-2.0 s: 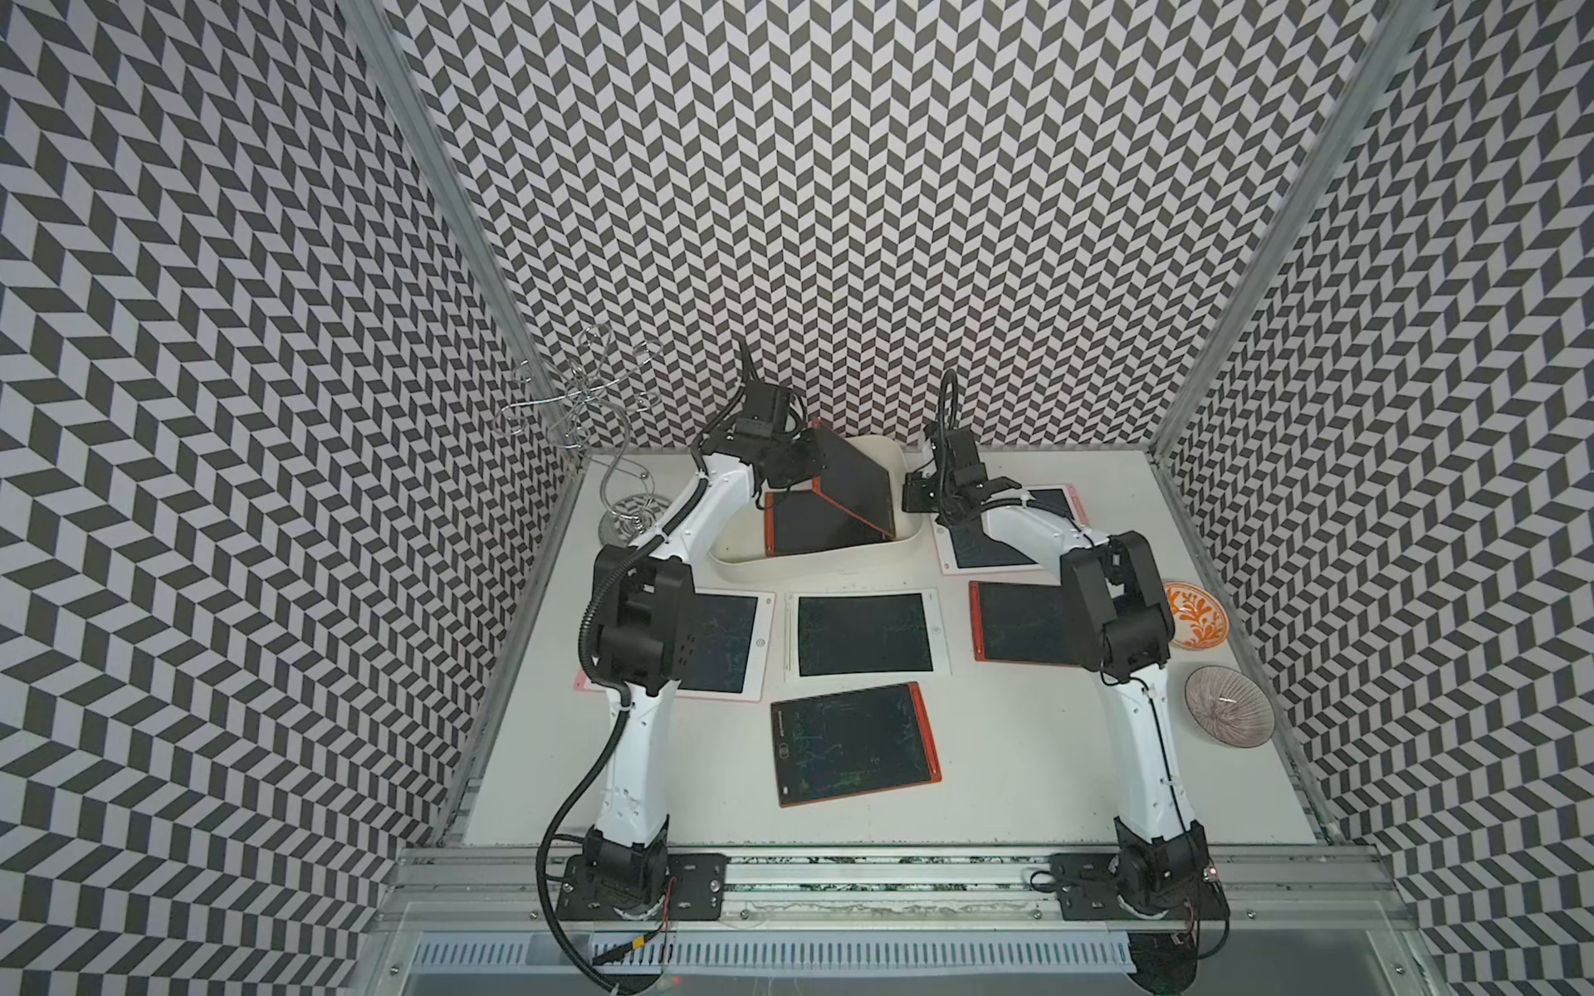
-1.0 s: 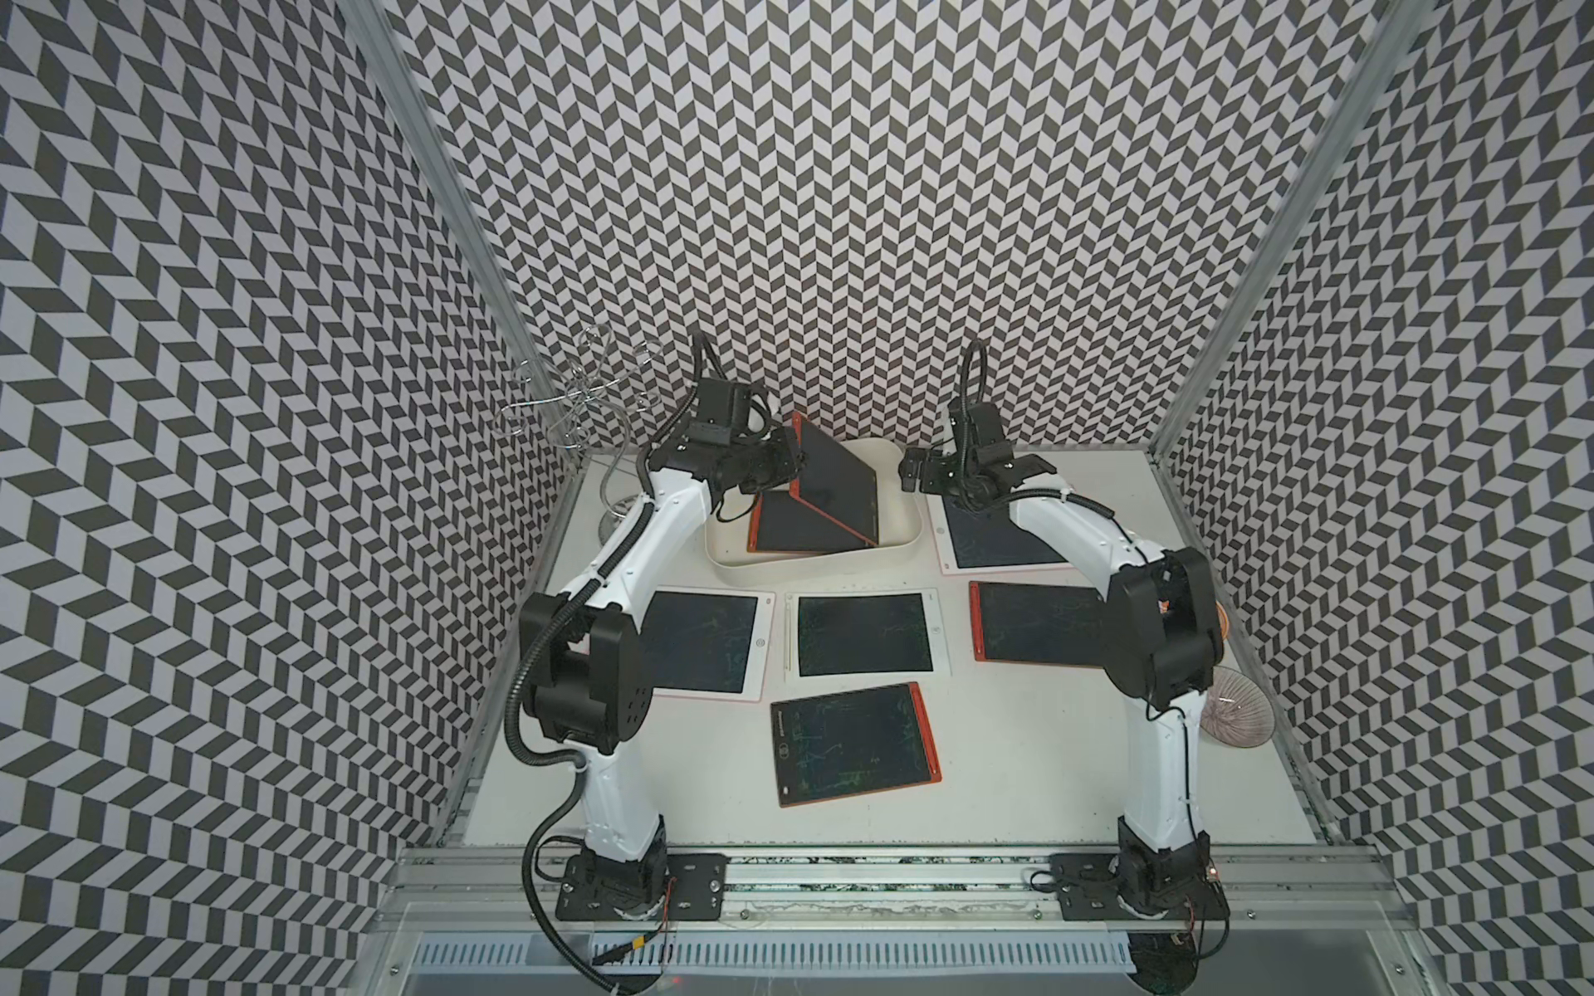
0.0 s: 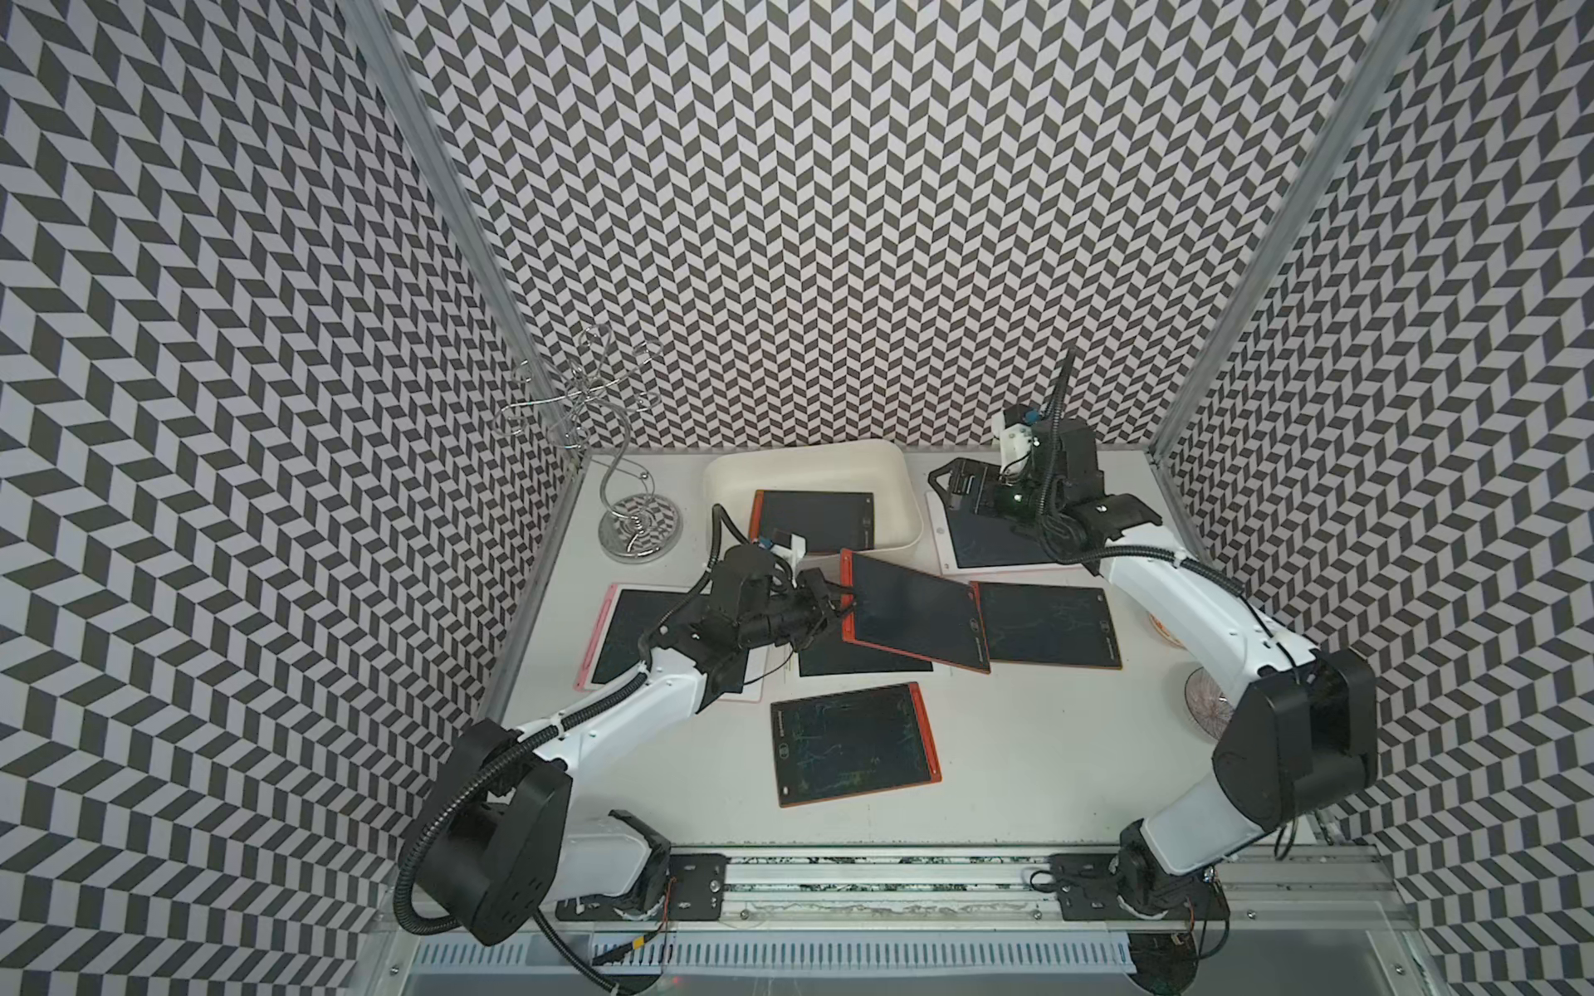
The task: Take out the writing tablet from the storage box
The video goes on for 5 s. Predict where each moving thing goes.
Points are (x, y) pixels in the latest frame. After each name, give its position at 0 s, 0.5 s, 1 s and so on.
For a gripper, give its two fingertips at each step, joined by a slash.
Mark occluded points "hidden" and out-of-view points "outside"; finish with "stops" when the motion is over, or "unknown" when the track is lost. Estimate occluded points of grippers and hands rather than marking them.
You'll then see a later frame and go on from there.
red-edged black writing tablet: (914, 610) (976, 644) (1021, 689) (1043, 709) stops
robot's left gripper: (863, 597)/(864, 595) (921, 637)/(922, 636) (969, 678)/(971, 677) (991, 700)/(991, 699) (997, 700)/(1000, 696) (992, 709)/(1008, 695) (985, 713)/(1018, 690) (966, 709)/(1016, 682) (918, 618)/(973, 603) (779, 535)/(841, 529) (706, 536)/(764, 525)
robot's right gripper: (932, 477)/(981, 486) (944, 500)/(992, 510) (956, 519)/(1005, 527) (964, 526)/(1014, 534) (968, 527)/(1016, 535) (968, 527)/(1016, 535) (969, 527)/(1018, 535) (970, 529)/(1018, 535) (965, 512)/(1016, 520) (871, 486)/(925, 490) (830, 495)/(883, 499)

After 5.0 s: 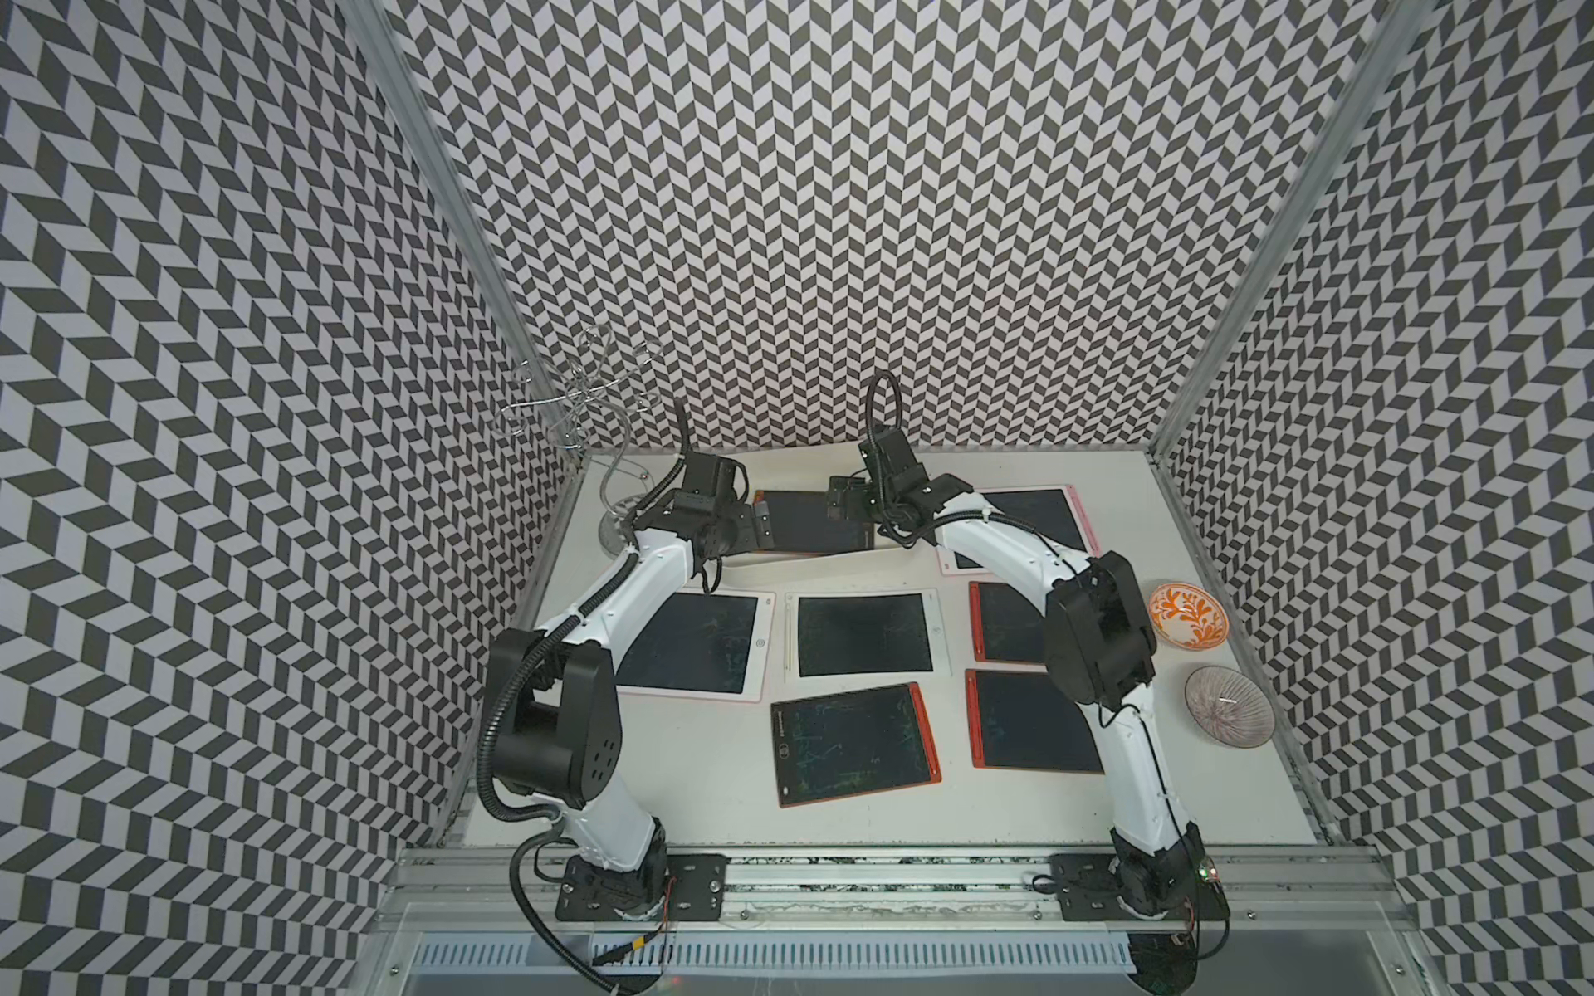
robot's left gripper: (704, 538)/(762, 526) (693, 538)/(742, 526) (698, 531)/(736, 523) (700, 527)/(721, 524) (713, 525)/(714, 525) (719, 523)/(721, 523) stops
robot's right gripper: (830, 495)/(883, 499) (829, 501)/(882, 505) (835, 499)/(886, 503) (835, 506)/(885, 512) (834, 511)/(884, 517) (836, 513)/(885, 519) (815, 513)/(858, 519) (814, 512)/(851, 518) (791, 492)/(823, 494) (830, 474)/(877, 476) (837, 500)/(884, 500)

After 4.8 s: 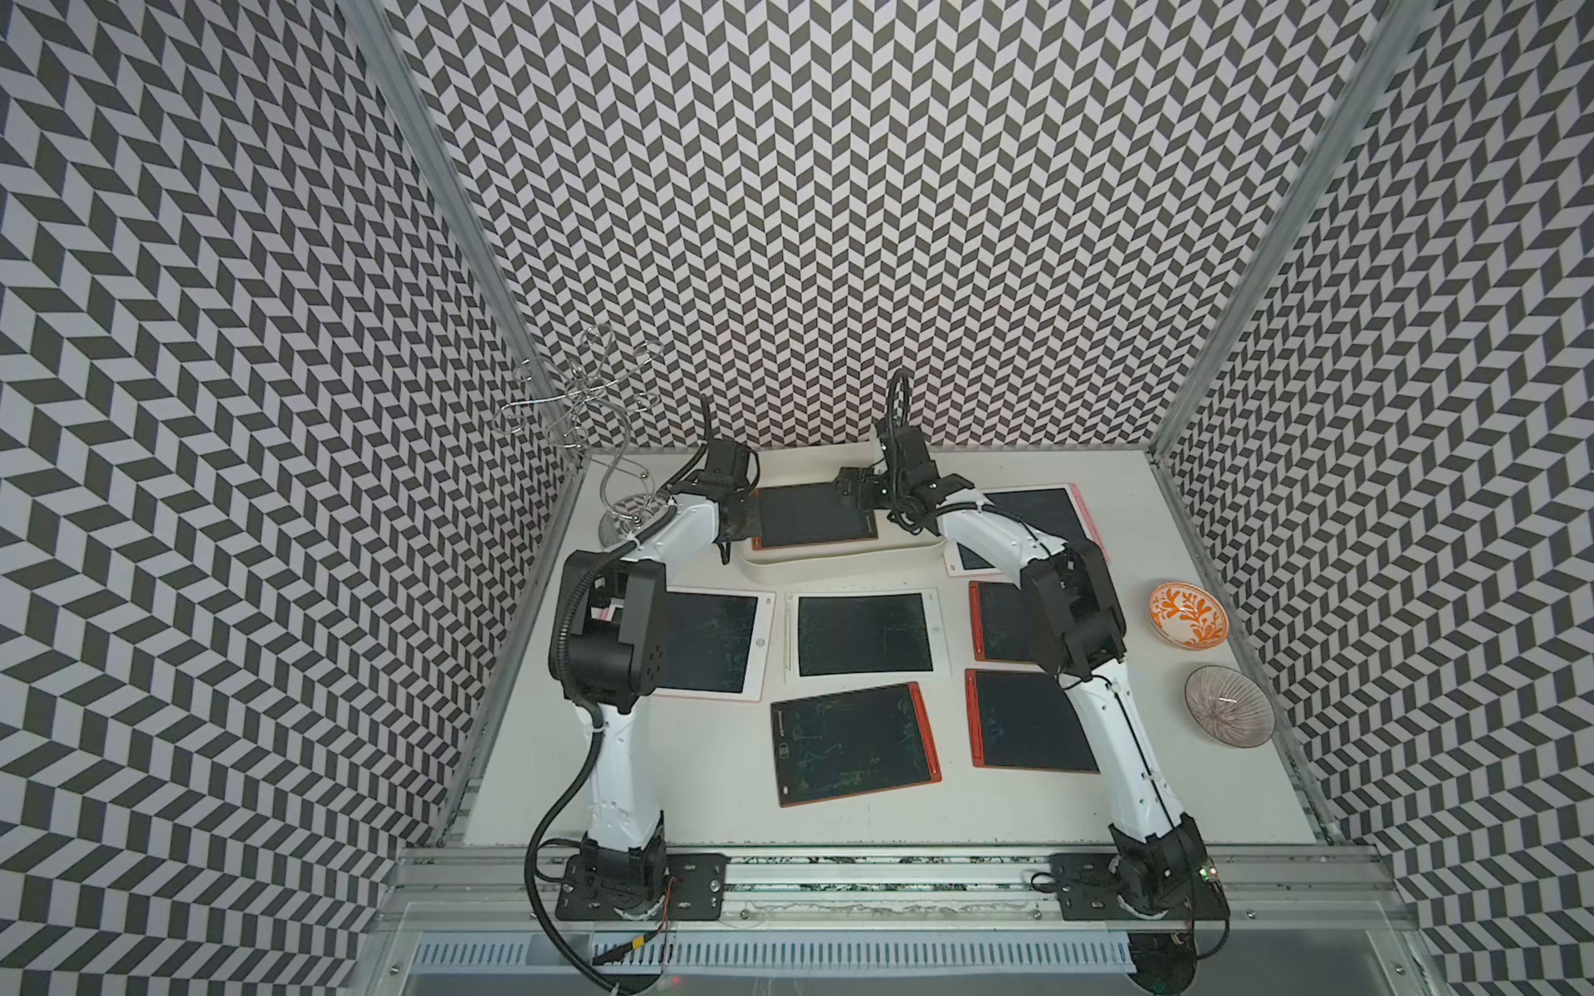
robot's right gripper: (836, 482)/(884, 483) (832, 506)/(878, 507) (818, 507)/(856, 516) (823, 505)/(851, 522) (812, 483)/(841, 497) (830, 468)/(872, 474) (836, 496)/(880, 502) (828, 503)/(863, 511) (830, 504)/(851, 520) (830, 489)/(846, 509) (818, 480)/(838, 495)

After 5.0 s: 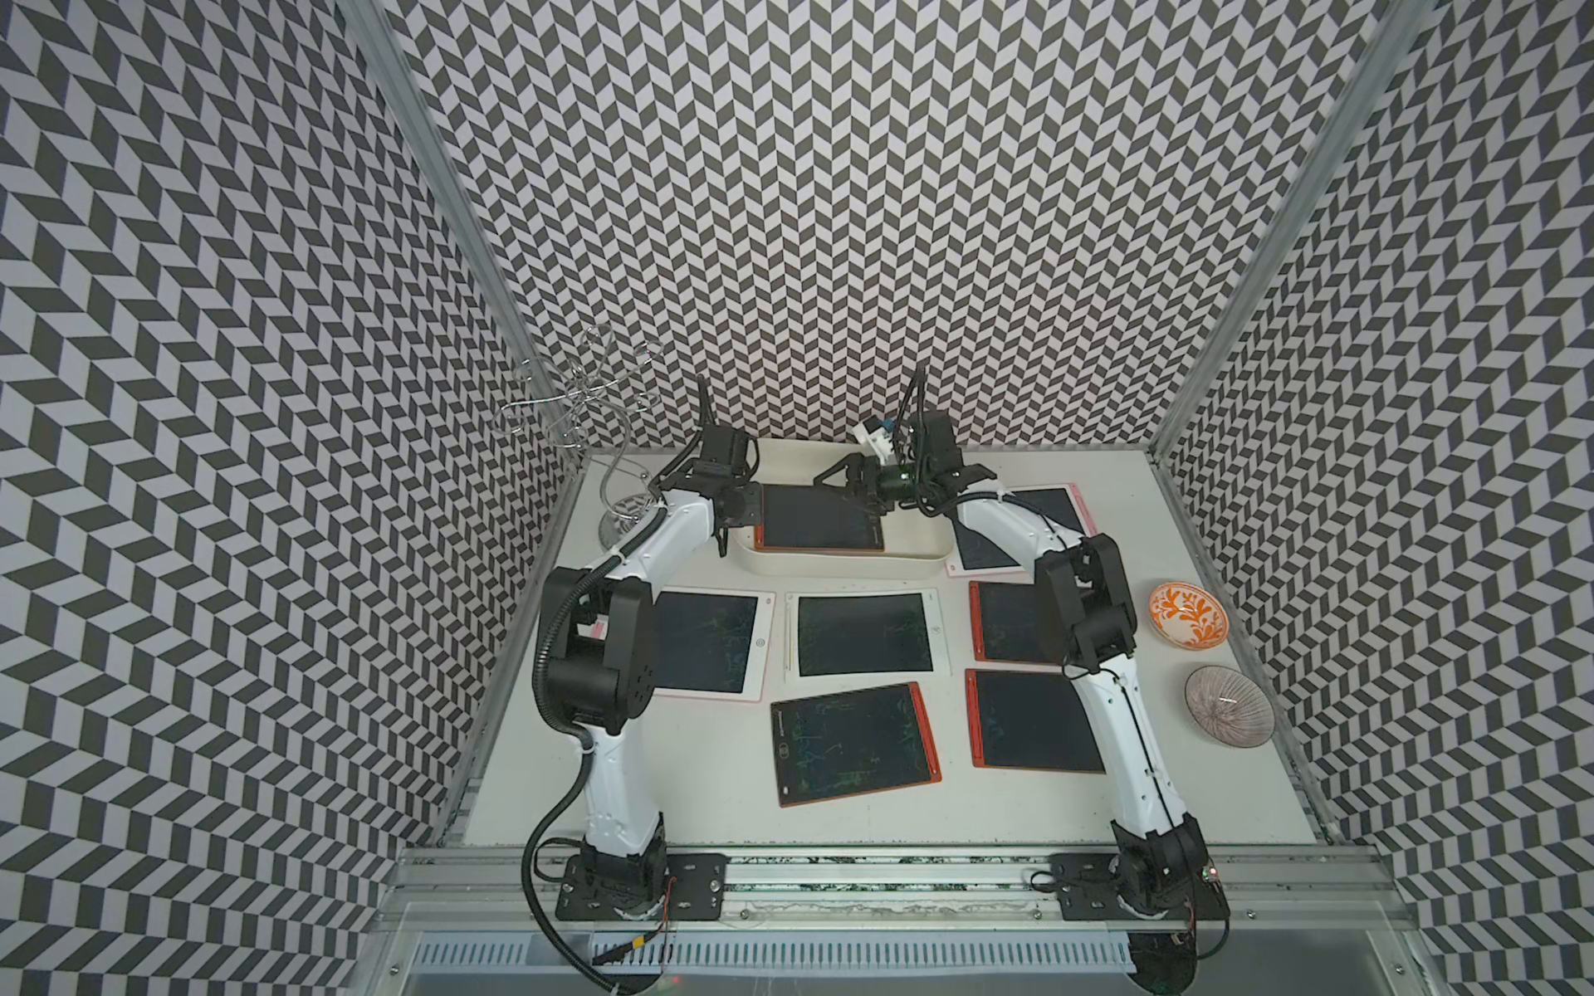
red-edged black writing tablet: (819, 518) (814, 513) (809, 515) (793, 517) (786, 517) (820, 517) (846, 521) stops
robot's left gripper: (735, 507)/(736, 507) (730, 498)/(732, 498) (729, 499)/(730, 499) (726, 499)/(727, 498) (715, 498)/(716, 498) (730, 498)/(731, 498) (730, 498)/(731, 498) (732, 512)/(734, 512) (718, 522)/(747, 520) (746, 480)/(801, 475) (779, 501)/(832, 494)
robot's right gripper: (818, 480)/(838, 495) (846, 498)/(886, 507) (845, 508)/(883, 517) (826, 511)/(852, 528) (823, 499)/(841, 524) (806, 478)/(819, 499) (824, 483)/(857, 494) (858, 491)/(902, 493) (881, 476)/(923, 476) (909, 473)/(953, 471) (926, 491)/(961, 490)

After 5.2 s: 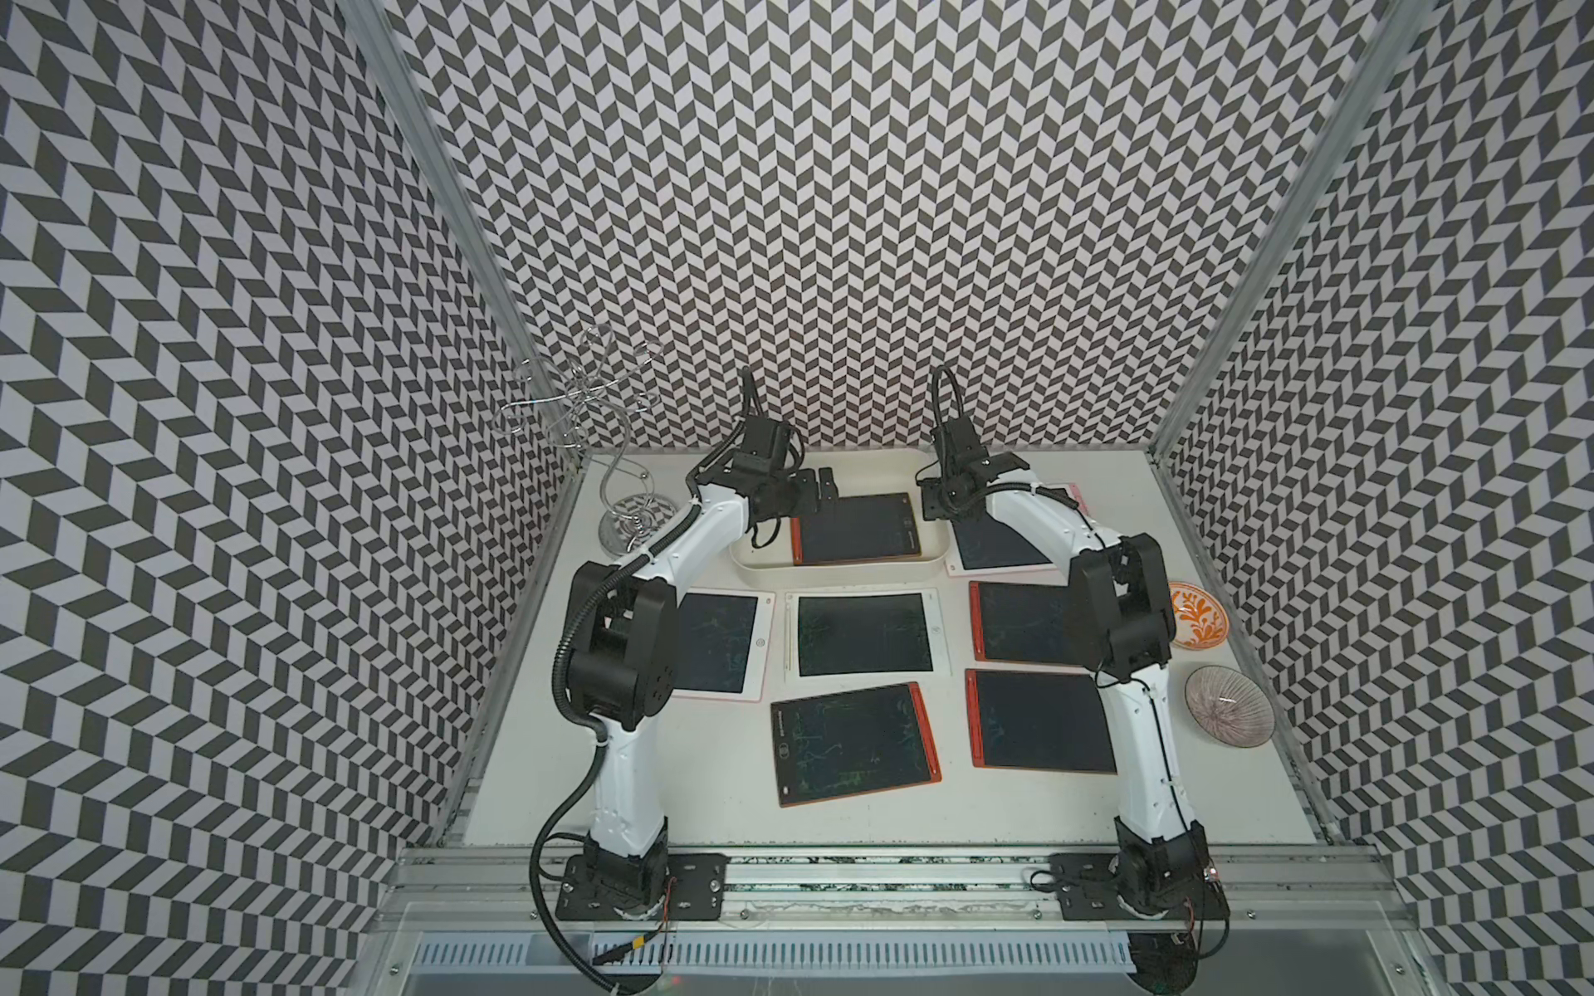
robot's left gripper: (785, 501)/(837, 493) (773, 525)/(823, 515) (776, 534)/(823, 520) (787, 533)/(831, 518) (813, 529)/(853, 511) (832, 521)/(868, 501) (784, 506)/(828, 488) (778, 512)/(823, 494) (791, 527)/(834, 513) (813, 530)/(850, 514) (832, 530)/(864, 511)
robot's right gripper: (930, 503)/(959, 502) (941, 513)/(944, 513) (941, 513)/(943, 513) (938, 513)/(940, 513) (935, 514)/(937, 514) (925, 515)/(927, 515) (930, 513)/(932, 513) stops

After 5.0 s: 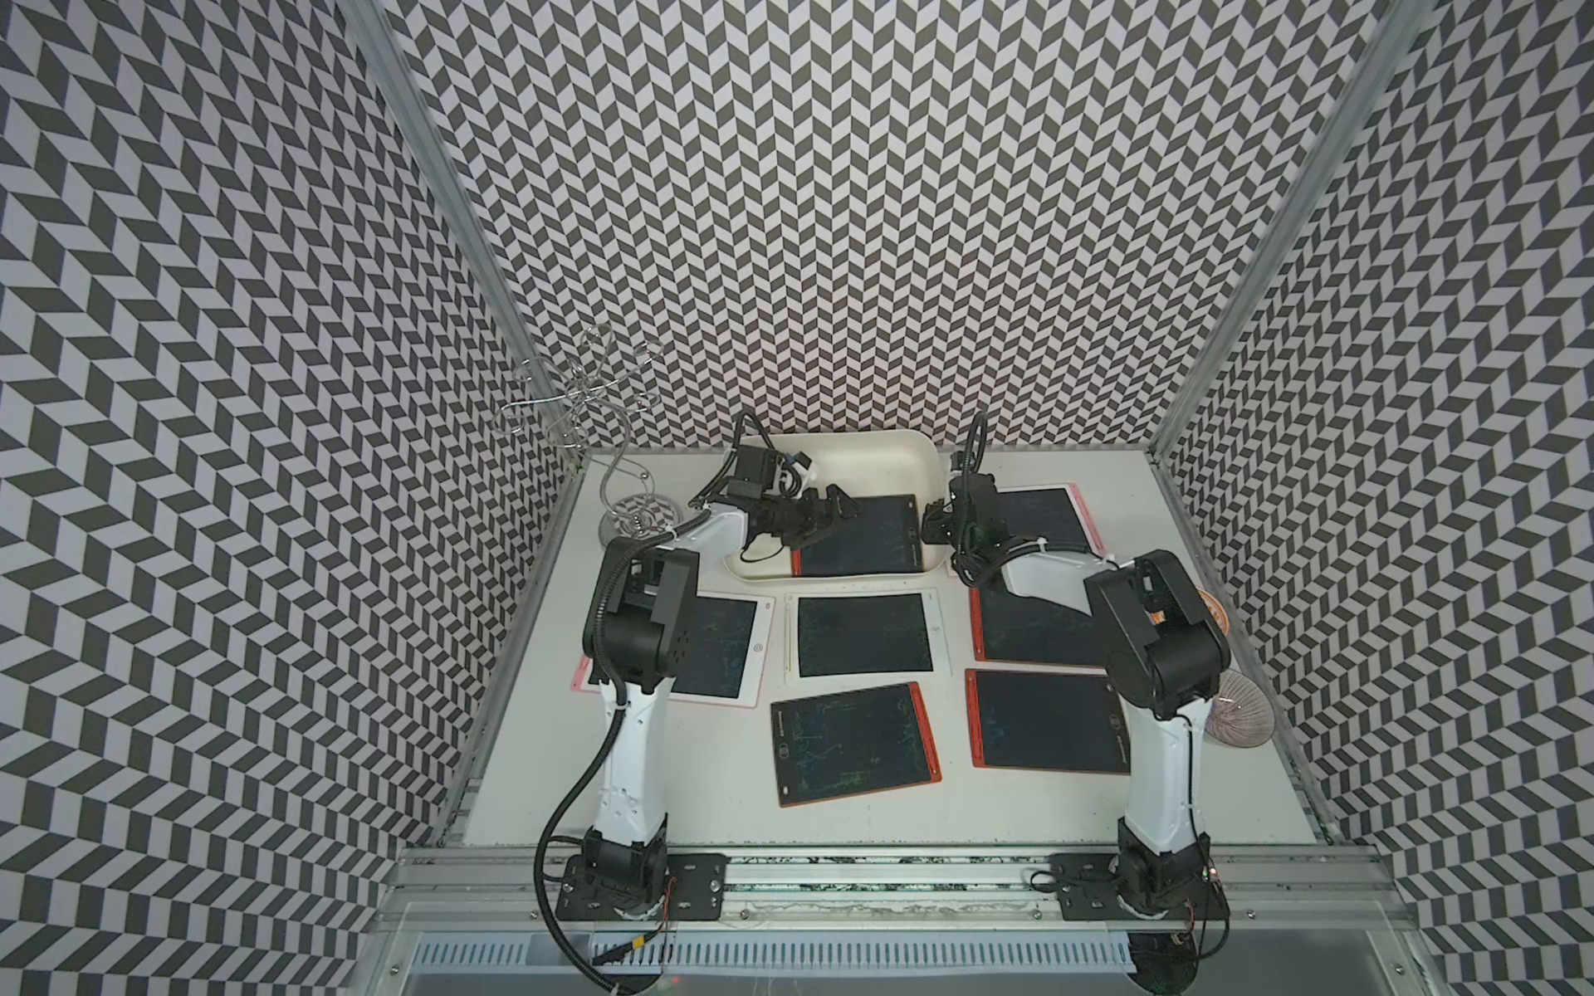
red-edged black writing tablet: (857, 535) (859, 535) (859, 533) (877, 523) (881, 520) (879, 519) (872, 528) (873, 522) (867, 512) (842, 488) (823, 471)
robot's left gripper: (831, 530)/(863, 511) (782, 518)/(828, 501) (778, 552)/(824, 536) (816, 562)/(859, 546) (826, 561)/(862, 538) (842, 547)/(872, 522) (832, 542)/(854, 524) (830, 536)/(837, 531) (835, 515)/(837, 514) (813, 491)/(814, 491) (793, 472)/(794, 471)

